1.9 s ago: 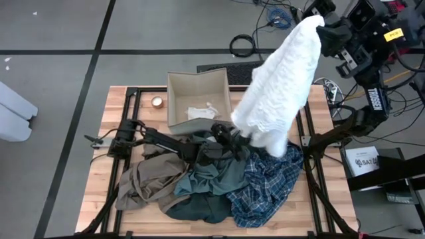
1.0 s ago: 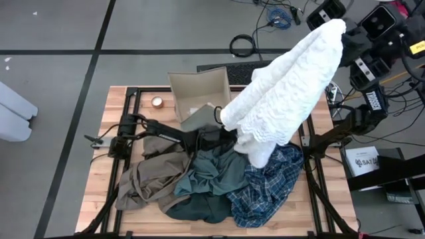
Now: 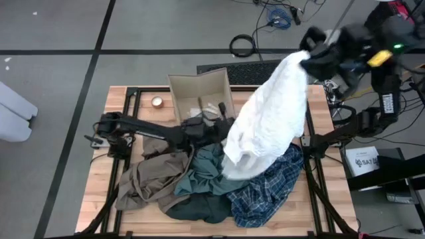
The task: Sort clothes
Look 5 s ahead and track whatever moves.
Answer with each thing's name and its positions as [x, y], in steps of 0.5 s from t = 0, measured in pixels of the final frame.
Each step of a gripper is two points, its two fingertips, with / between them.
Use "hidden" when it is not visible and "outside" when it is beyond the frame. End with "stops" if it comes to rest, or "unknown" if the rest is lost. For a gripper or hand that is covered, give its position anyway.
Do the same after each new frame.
white lace garment: [267, 119] [239, 140] [231, 154] [228, 161] [227, 160] [225, 155] [223, 150] [216, 133] [207, 109] [197, 85] [195, 84]
robot's left gripper: [254, 120]/[254, 121] [226, 104]/[227, 105] [220, 131]/[220, 132] [219, 145]/[219, 145] [220, 146]/[220, 147] [213, 139]/[214, 147] [178, 130]/[179, 139] [165, 126]/[168, 134] [166, 120]/[171, 127] stops
robot's right gripper: [290, 64]/[290, 64] [253, 118]/[253, 118] [234, 133]/[234, 133] [221, 149]/[219, 141] [211, 153]/[209, 144] [210, 149]/[209, 147] [217, 134]/[217, 132] [221, 92]/[221, 90] [207, 34]/[208, 33] [196, 37]/[197, 35] [198, 75]/[199, 73]

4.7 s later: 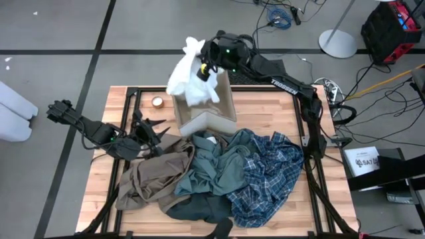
white lace garment: [193, 76] [197, 90] [200, 101] [203, 101] [205, 101] stops
robot's left gripper: [166, 120]/[170, 127] [166, 120]/[170, 127] [167, 121]/[171, 128] [167, 121]/[171, 128] [167, 121]/[171, 128] [167, 121]/[171, 128] [168, 122]/[171, 129] [174, 136]/[176, 144] [183, 148]/[183, 156] [193, 176]/[192, 184] [189, 159]/[190, 166]
robot's right gripper: [196, 52]/[196, 50] [197, 84]/[197, 83] [200, 101]/[201, 100] [211, 116]/[212, 113] [210, 111]/[211, 106] [210, 100]/[211, 93] [232, 100]/[233, 93] [245, 143]/[244, 136] [247, 177]/[247, 170] [238, 184]/[237, 176] [239, 185]/[238, 178]

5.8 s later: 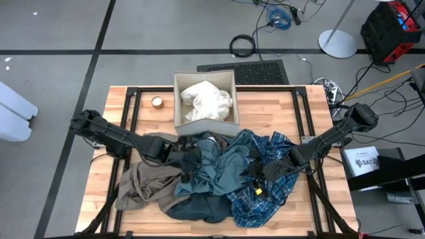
teal trousers: [216, 166] [216, 166] [216, 166] [216, 166] [216, 166] [216, 166] [211, 158] [211, 167] [209, 176] stops
robot's left gripper: [199, 156]/[199, 163] [213, 162]/[212, 169] [223, 152]/[222, 159] [224, 157]/[223, 164] [225, 160]/[225, 161] [228, 149]/[228, 149] [196, 123]/[196, 123] [175, 169]/[175, 169] [176, 200]/[176, 200] [172, 221]/[172, 221] [180, 214]/[179, 216]
robot's right gripper: [242, 183]/[241, 176] [242, 183]/[241, 176] [242, 183]/[241, 175] [242, 183]/[242, 175] [243, 182]/[242, 175] [250, 189]/[247, 181] [269, 180]/[264, 170] [245, 169]/[243, 160] [223, 186]/[224, 179] [218, 198]/[219, 191] [221, 201]/[222, 194]

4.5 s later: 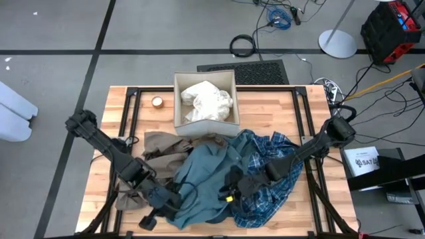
teal trousers: [210, 179] [210, 179] [210, 179] [215, 182] [221, 185] [222, 187] [221, 187] stops
robot's left gripper: [172, 221]/[172, 221] [180, 214]/[179, 216] [180, 214]/[179, 217] [180, 211]/[180, 213] [186, 192]/[185, 194] [193, 182]/[192, 184] [193, 182]/[192, 184] [193, 181]/[192, 184] [197, 173]/[196, 176] [197, 173]/[196, 176] [195, 177]/[194, 179]
robot's right gripper: [218, 198]/[219, 191] [221, 201]/[222, 194] [218, 206]/[219, 198] [227, 198]/[227, 198] [261, 208]/[261, 208] [269, 213]/[270, 207] [250, 224]/[251, 210] [244, 219]/[246, 205] [246, 210]/[250, 197] [242, 212]/[251, 196] [238, 217]/[249, 202]

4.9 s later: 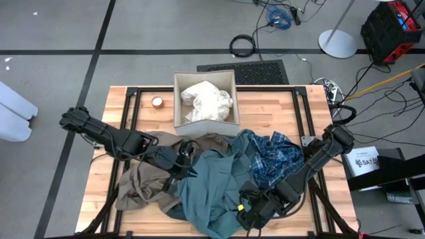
teal trousers: [218, 187] [218, 187] [218, 187] [221, 188] [225, 190] [227, 191] [227, 191] [227, 191] [226, 191] [227, 172] [229, 144]
robot's left gripper: [196, 174]/[195, 177] [195, 178]/[194, 180] [194, 178]/[193, 180] [211, 180]/[210, 182] [226, 166]/[223, 173] [230, 162]/[227, 172] [229, 161]/[227, 171] [231, 163]/[229, 172] [230, 170]/[230, 170] [203, 150]/[203, 150] [133, 97]/[133, 97]
robot's right gripper: [238, 218]/[250, 204] [240, 211]/[250, 199] [251, 212]/[252, 211] [276, 224]/[277, 224] [276, 224]/[277, 223] [276, 224]/[277, 223] [276, 224]/[277, 224] [276, 224]/[276, 223] [270, 216]/[271, 216] [270, 185]/[270, 185] [309, 141]/[309, 140]

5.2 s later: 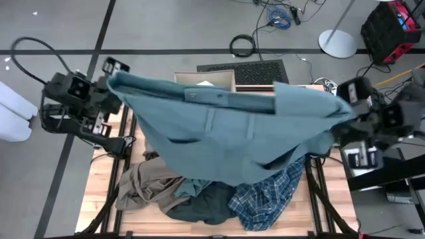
teal trousers: [230, 130] [247, 102] [239, 114] [230, 148] [228, 177] [227, 188] [223, 185] stops
robot's left gripper: [116, 84]/[116, 85] [112, 36]/[112, 37] [181, 68]/[181, 68] [193, 141]/[193, 142] [186, 211]/[185, 212] [201, 206]/[200, 206] [206, 207]/[206, 207] [213, 202]/[213, 202] [216, 198]/[216, 198] [219, 194]/[219, 194] [220, 199]/[220, 200]
robot's right gripper: [342, 119]/[342, 117] [411, 57]/[412, 55] [296, 97]/[297, 96] [260, 186]/[260, 186] [265, 211]/[265, 210] [248, 199]/[248, 199] [224, 193]/[224, 193] [222, 201]/[222, 199] [223, 207]/[219, 196] [220, 207]/[217, 193] [215, 202]/[212, 188]

